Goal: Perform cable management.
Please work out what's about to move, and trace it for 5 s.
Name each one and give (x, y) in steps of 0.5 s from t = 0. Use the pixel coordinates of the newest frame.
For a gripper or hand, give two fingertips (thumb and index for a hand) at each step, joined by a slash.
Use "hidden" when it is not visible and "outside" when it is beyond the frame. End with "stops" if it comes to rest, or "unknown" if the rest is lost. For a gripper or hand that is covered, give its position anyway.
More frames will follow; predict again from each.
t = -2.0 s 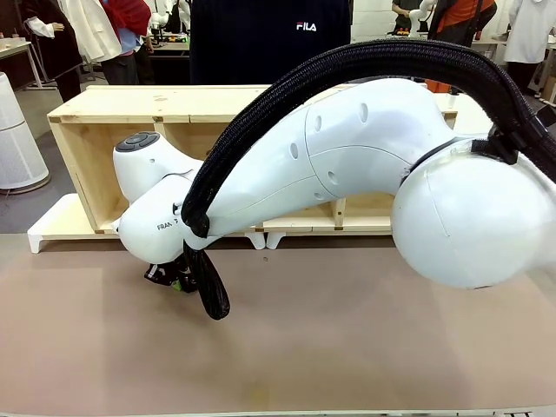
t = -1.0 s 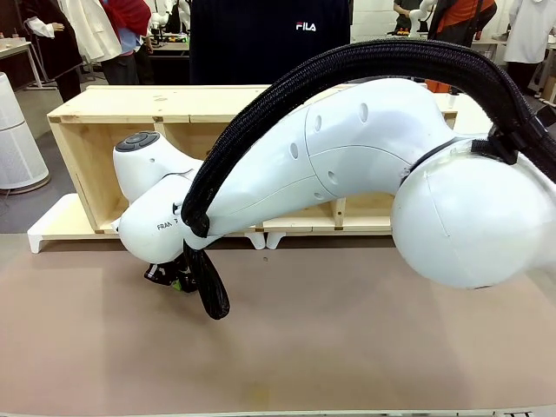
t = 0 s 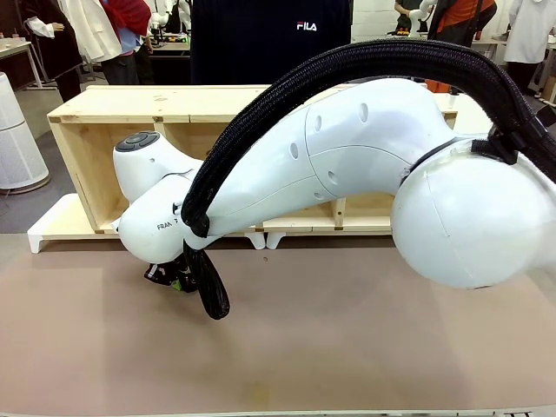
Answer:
black power cable with plug: hidden hidden hidden hidden hidden hidden hidden hidden (275, 247) (291, 242) (299, 239)
robot's right gripper: (184, 283)/(179, 288) (182, 283)/(177, 288) (177, 281)/(172, 286) (191, 286)/(186, 292) (197, 291)/(191, 299) (221, 291)/(214, 298) (245, 293)/(236, 298) (292, 302)/(282, 305) (310, 277)/(301, 277) (337, 271)/(330, 269) (336, 257)/(328, 254)

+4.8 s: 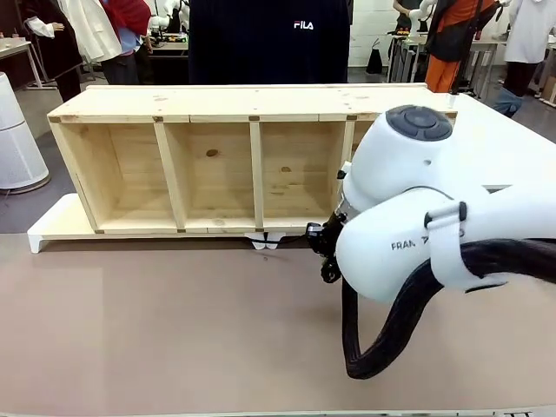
black power cable with plug: (294, 241) (307, 236) (305, 240) (307, 241) (324, 241) (348, 241) (356, 228) (365, 215) (372, 205) (375, 209) (375, 209)
robot's right gripper: (333, 265)/(325, 262) (356, 244)/(348, 240) (352, 252)/(343, 248) (353, 251)/(344, 247) (391, 252)/(382, 249) (448, 250)/(439, 247) (502, 244)/(493, 241) (506, 207)/(497, 202) (485, 177)/(477, 173) (481, 163)/(474, 160) (478, 161)/(471, 157)

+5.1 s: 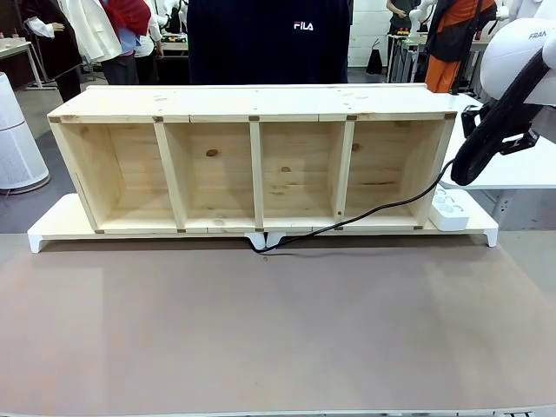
hand on the right: outside outside outside outside (486, 156)/(486, 175) (505, 160)/(485, 185) (509, 159)/(485, 184) (510, 156)/(485, 181) (519, 162)/(491, 184) (517, 163)/(491, 184) (506, 159)/(487, 183)

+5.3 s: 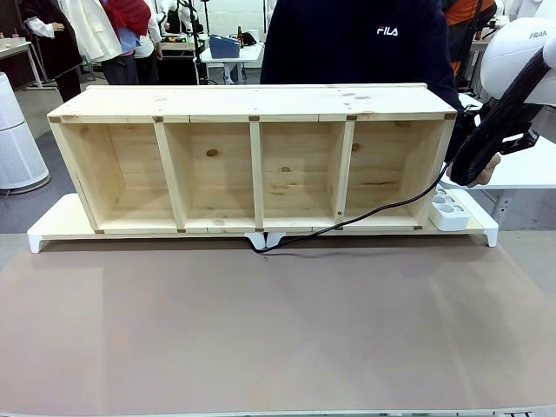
black power cable with plug: (375, 210) (375, 210) (382, 219) (387, 240) (381, 247) (376, 244) (377, 232) (375, 227) (375, 224) (379, 215) (387, 216)
hand on the right: (499, 157)/(484, 182) (499, 157)/(484, 182) (504, 164)/(491, 186) (509, 179)/(500, 193) (488, 171)/(477, 179) (453, 165)/(467, 175) (464, 163)/(473, 175) (461, 163)/(473, 174) (464, 162)/(478, 171) (485, 155)/(503, 159) (500, 149)/(513, 151)
hand on the left: outside outside outside outside outside outside outside (199, 97)/(183, 101) (211, 96)/(195, 101) outside outside
robot's right gripper: (478, 161)/(471, 157) (481, 161)/(469, 156) (491, 165)/(462, 151) (503, 166)/(461, 147) stops

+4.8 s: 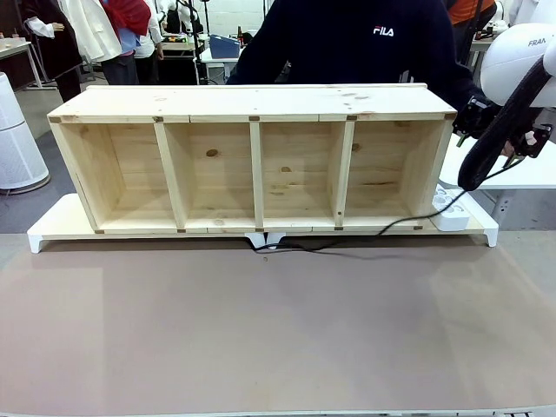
black power cable with plug: (391, 225) (382, 202) (430, 239) (410, 247) (415, 252) stops
hand on the right: (506, 154)/(520, 156) (491, 141)/(504, 143) (532, 142)/(550, 145) (440, 93)/(454, 105) (445, 169)/(449, 182) (439, 183)/(444, 199) stops

